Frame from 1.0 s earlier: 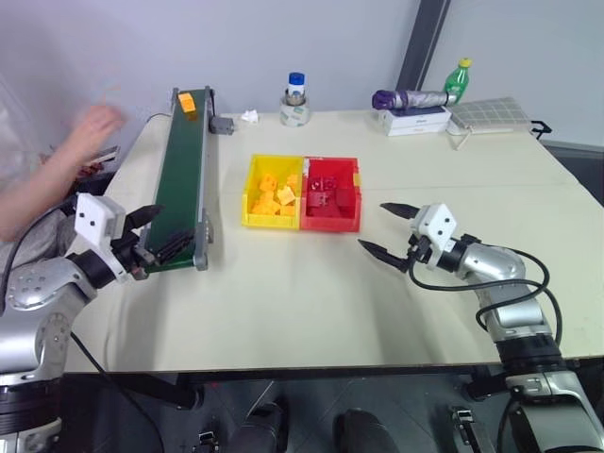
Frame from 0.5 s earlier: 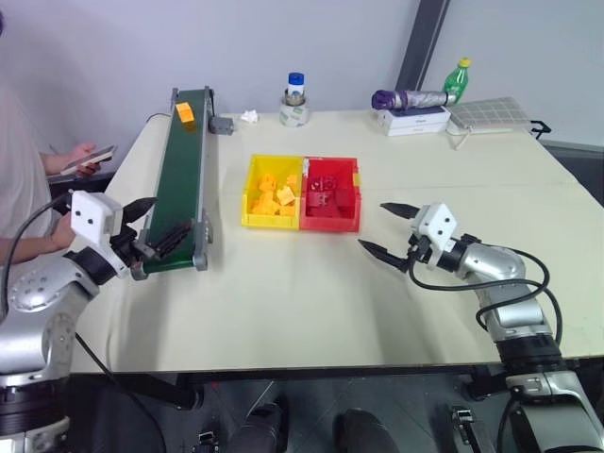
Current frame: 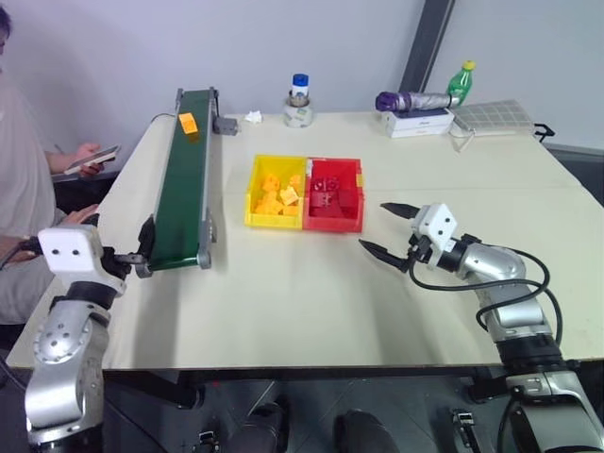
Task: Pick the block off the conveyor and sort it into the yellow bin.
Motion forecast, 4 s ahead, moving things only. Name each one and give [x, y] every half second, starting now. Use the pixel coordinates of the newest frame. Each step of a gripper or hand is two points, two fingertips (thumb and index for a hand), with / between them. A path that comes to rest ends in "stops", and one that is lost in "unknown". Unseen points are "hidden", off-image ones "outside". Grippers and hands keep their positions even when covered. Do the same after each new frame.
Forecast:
yellow-orange block: [188, 124] [186, 136] [185, 150] [185, 163] [187, 177] [192, 185] [219, 184] [249, 186] [279, 189]
left gripper: [99, 214]/[152, 215] [111, 222]/[162, 222] [124, 208]/[173, 207] [141, 181]/[189, 178] [149, 187]/[194, 185] [182, 188]/[203, 187] [201, 175]/[226, 178] [222, 163]/[252, 170] [243, 150]/[278, 162]
hand on the left: [83, 210]/[99, 204] [86, 205]/[100, 202] [92, 186]/[103, 190] [96, 160]/[108, 165] [99, 155]/[111, 158] [99, 155]/[111, 159] [95, 156]/[107, 159] [89, 158]/[101, 162] [83, 160]/[95, 164]
hand on the right: [99, 145]/[103, 166] [97, 147]/[102, 168] [98, 147]/[103, 169] [99, 147]/[105, 170] [105, 144]/[109, 166] [105, 144]/[109, 166] [99, 146]/[104, 167] [93, 147]/[98, 169] [86, 149]/[92, 171]

